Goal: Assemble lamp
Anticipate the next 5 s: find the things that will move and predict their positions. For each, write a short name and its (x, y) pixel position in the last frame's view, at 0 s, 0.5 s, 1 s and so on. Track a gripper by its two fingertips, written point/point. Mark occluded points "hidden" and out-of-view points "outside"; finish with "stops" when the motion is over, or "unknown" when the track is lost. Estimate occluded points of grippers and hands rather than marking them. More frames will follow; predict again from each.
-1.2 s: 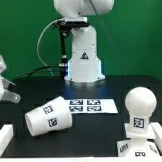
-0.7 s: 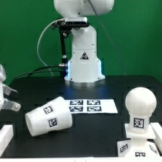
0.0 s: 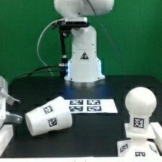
white lamp shade: (49, 117) (50, 117) (50, 117) (50, 117) (57, 101) (69, 78) (76, 74) (83, 69) (103, 67) (117, 64) (125, 69)
white lamp bulb: (140, 108) (140, 108) (140, 108) (140, 108) (140, 108) (140, 108) (140, 108) (140, 108) (140, 108) (140, 108) (137, 106)
white lamp base: (139, 146) (139, 146) (139, 146) (139, 146) (139, 146) (139, 146) (139, 146) (139, 146) (139, 146) (139, 146) (136, 143)
gripper: (19, 108)/(21, 120) (29, 114)/(32, 126) (34, 114)/(38, 126) (37, 118)/(37, 119) (42, 106)/(43, 107) (52, 81)/(52, 82) (50, 70)/(51, 70) (61, 62)/(62, 62) (84, 51)/(86, 51) (91, 51)/(94, 51) (108, 55)/(110, 55)

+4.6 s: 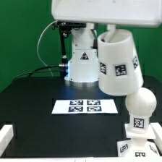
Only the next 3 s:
white lamp shade: (119, 64) (126, 71) (137, 78) (146, 87) (143, 101) (141, 110) (141, 110)
white lamp bulb: (140, 108) (136, 106) (138, 105) (140, 104) stops
white lamp base: (139, 146) (135, 143) (137, 142) (139, 141) (140, 141) stops
gripper: (99, 48)/(101, 48) (108, 55)/(110, 55) (131, 59)/(134, 60) (131, 71)/(133, 71) (126, 77)/(140, 79) (115, 65)/(150, 68) (111, 56)/(148, 56)

